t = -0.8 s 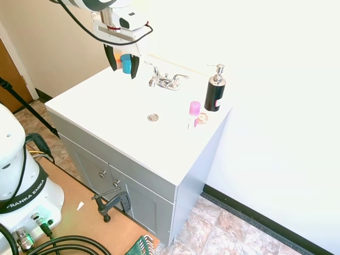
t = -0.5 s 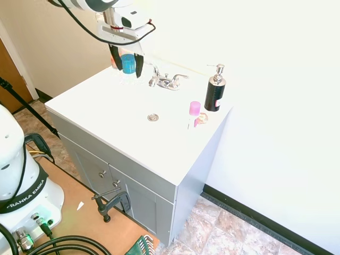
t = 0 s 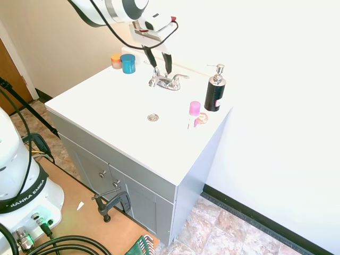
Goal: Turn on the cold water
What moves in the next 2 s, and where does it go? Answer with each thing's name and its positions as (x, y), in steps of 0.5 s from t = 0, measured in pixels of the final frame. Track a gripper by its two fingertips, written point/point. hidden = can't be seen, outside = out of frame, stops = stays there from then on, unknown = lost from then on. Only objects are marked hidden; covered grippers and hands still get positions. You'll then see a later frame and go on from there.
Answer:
robot gripper: (155, 67)/(169, 74) (182, 71)/(194, 77) (185, 77)/(196, 83) (181, 79)/(193, 86) (176, 81)/(189, 87)

